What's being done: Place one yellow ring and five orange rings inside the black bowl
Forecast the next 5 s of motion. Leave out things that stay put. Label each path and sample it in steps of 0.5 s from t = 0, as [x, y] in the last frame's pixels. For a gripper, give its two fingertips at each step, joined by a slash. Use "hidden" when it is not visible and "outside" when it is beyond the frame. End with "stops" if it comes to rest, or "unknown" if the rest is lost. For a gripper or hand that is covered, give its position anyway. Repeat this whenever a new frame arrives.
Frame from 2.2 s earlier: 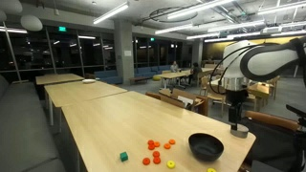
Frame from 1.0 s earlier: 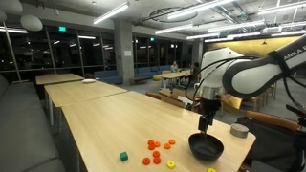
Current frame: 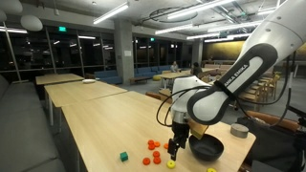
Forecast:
yellow ring: [171, 164] [171, 164] [171, 164] [171, 164] [171, 165] [171, 157] [178, 140] [194, 135] [202, 142] [202, 146] [198, 149]
gripper: [182, 148]/[174, 159] [178, 158]/[167, 169] [177, 159]/[166, 170] [176, 160]/[165, 170] [174, 163]/[166, 170] [172, 161]/[167, 165] [177, 136]/[171, 139] [199, 132]/[194, 135] [205, 135]/[195, 141] [189, 132]/[176, 138] [171, 149]/[158, 157]

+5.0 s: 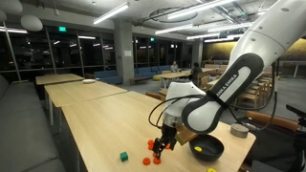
dark orange ring: [157, 161] [157, 161] [157, 161] [157, 161] [157, 161] [159, 159] [161, 158] [176, 139] [195, 137] [203, 150] [205, 151]
gripper: [171, 149]/[158, 157] [164, 156]/[153, 166] [164, 153]/[153, 163] [163, 158]/[152, 168] [162, 156]/[151, 166] [160, 159]/[153, 165] [164, 156]/[159, 160] [179, 137]/[174, 141] [199, 134]/[193, 137] [200, 136]/[189, 141] [181, 138]/[168, 144]

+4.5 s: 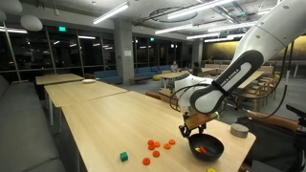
dark orange ring: [203, 150] [205, 151] [207, 152] stops
dark orange ring: [146, 161] [146, 161] [146, 161] [146, 161] [146, 161] [146, 161] [146, 161] [146, 161] [147, 160] [150, 156] [160, 144]
gripper: [201, 136]/[190, 141] [182, 137]/[169, 143] [170, 146]/[160, 159] [159, 146]/[154, 160] [155, 149]/[150, 162] [153, 154]/[148, 167] [148, 156]/[142, 170] [148, 155]/[142, 169] [149, 154]/[144, 166] [148, 157]/[145, 163] [161, 139]/[157, 145]

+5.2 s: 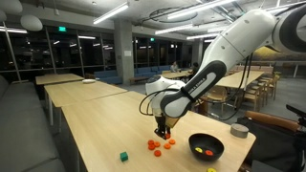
yellow ring: [199, 150] [200, 150] [203, 150] [207, 151] [211, 151] stops
dark orange ring: [209, 153] [210, 152] [213, 153] [216, 154] [219, 154] stops
dark orange ring: [167, 136] [188, 138] [196, 140] [204, 142] [212, 145] [215, 147] [218, 150] stops
black bowl: [206, 147] [208, 147] [211, 148] [215, 148] [218, 149] stops
gripper: [169, 134]/[165, 139] [189, 136]/[185, 140] [200, 136]/[195, 140] [204, 133]/[198, 136] [213, 134]/[204, 139] [201, 133]/[188, 140] [182, 135]/[170, 141] [179, 137]/[167, 141] [180, 134]/[168, 137] [179, 139]/[166, 141] [180, 142]/[166, 142]

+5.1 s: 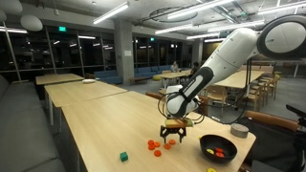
orange ring: [172, 142] [172, 142] [172, 142] [172, 142] [172, 142] [173, 141] [182, 135] [197, 131] [211, 132] [212, 147] [213, 149]
gripper: [180, 142]/[166, 143] [181, 143]/[166, 142] [182, 143]/[168, 142] [181, 143]/[166, 142] [179, 143]/[166, 142] [175, 143]/[169, 143] [182, 136]/[176, 137] [202, 130]/[196, 132] [216, 131]/[209, 134] [219, 135]/[207, 139] [201, 131]/[187, 136]

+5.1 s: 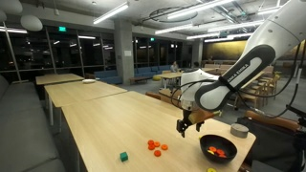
orange ring: [164, 147] [164, 147] [164, 147] [164, 147] [164, 147] [164, 147] [165, 147] [171, 142] [181, 133] [200, 132] [211, 135]
gripper: [198, 131]/[184, 136] [180, 136]/[170, 143] [173, 142]/[164, 149] [173, 140]/[164, 147] [171, 142]/[163, 149] [170, 143]/[161, 150] [169, 143]/[163, 149] [169, 144]/[165, 148] [181, 132]/[177, 136] [205, 130]/[200, 134] [217, 135]/[211, 140]

